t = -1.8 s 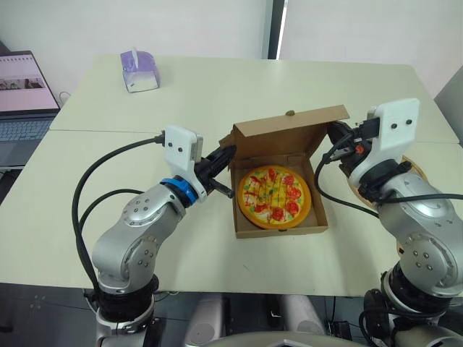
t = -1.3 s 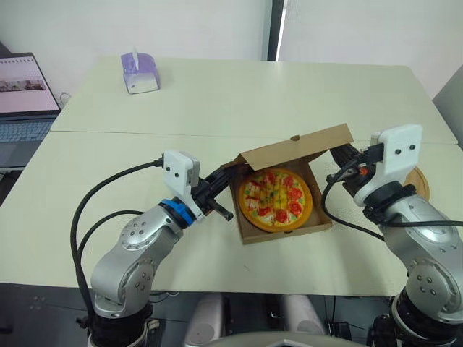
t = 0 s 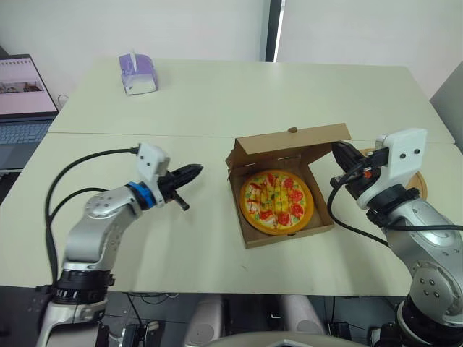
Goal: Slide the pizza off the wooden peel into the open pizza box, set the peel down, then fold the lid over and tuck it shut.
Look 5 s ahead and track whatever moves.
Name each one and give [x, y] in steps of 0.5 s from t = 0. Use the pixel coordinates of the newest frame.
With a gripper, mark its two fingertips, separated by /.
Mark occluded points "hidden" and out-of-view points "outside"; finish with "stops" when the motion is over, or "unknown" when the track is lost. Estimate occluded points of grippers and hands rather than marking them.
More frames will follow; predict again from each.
cardboard pizza box: [282, 184] [283, 183] [285, 182] [282, 181] [282, 182] [282, 183] [282, 186] [283, 193] [284, 195] [286, 196] [287, 198]
left gripper: [201, 165]/[203, 167] [225, 173]/[226, 175] [234, 175]/[235, 177] [237, 171]/[239, 174] [224, 171]/[225, 173] [225, 147]/[227, 150] [238, 132]/[239, 134] [242, 150]/[243, 152] [243, 154]/[245, 156] [246, 156]/[248, 158] [248, 163]/[250, 165]
right gripper: [335, 141]/[332, 144] [335, 140]/[332, 143] [336, 140]/[333, 143] [333, 141]/[330, 144] [333, 142]/[330, 145] [333, 144]/[331, 147] [333, 150]/[330, 153] [334, 165]/[327, 169] [350, 174]/[323, 186] [367, 143]/[352, 152] [347, 145]/[345, 148]

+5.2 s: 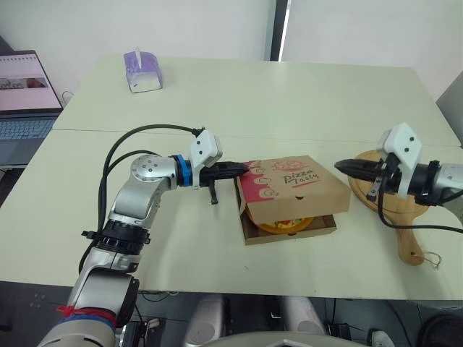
cardboard pizza box: [288, 199] [288, 200] [287, 200] [286, 198] [285, 197] [284, 196] [285, 196] [284, 196] [284, 196] [285, 196] [276, 197]
left gripper: [248, 167]/[250, 169] [249, 173]/[250, 175] [250, 178]/[251, 180] [251, 181]/[252, 183] [252, 183]/[253, 186] [252, 186]/[253, 188] [252, 185]/[253, 187] [253, 187]/[254, 189] [252, 176]/[252, 178] [221, 189]/[223, 191] [224, 191]/[225, 193]
right gripper: [336, 163]/[334, 166] [336, 168]/[333, 180] [334, 172]/[331, 194] [328, 176]/[325, 204] [322, 180]/[320, 214] [318, 180]/[317, 220] [325, 192]/[323, 197] [324, 207]/[323, 210] [328, 189]/[328, 191] [341, 194]/[340, 196] [327, 208]/[326, 210]

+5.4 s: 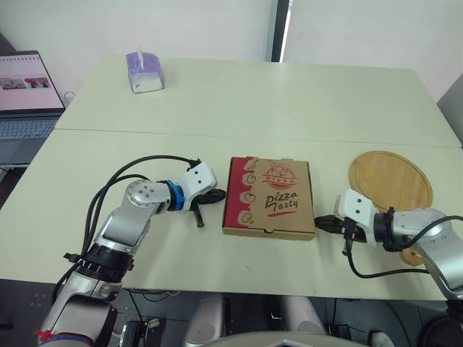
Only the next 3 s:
left gripper: [226, 192]/[226, 194] [191, 185]/[201, 192] [157, 178]/[175, 189] [122, 171]/[149, 187] [157, 184]/[175, 213] [149, 160]/[167, 188] [114, 152]/[137, 172]
right gripper: [315, 219]/[314, 222] [356, 214]/[347, 224] [398, 210]/[380, 225] [440, 205]/[412, 227] [358, 218]/[349, 257] [369, 180]/[355, 214] [430, 163]/[411, 191]

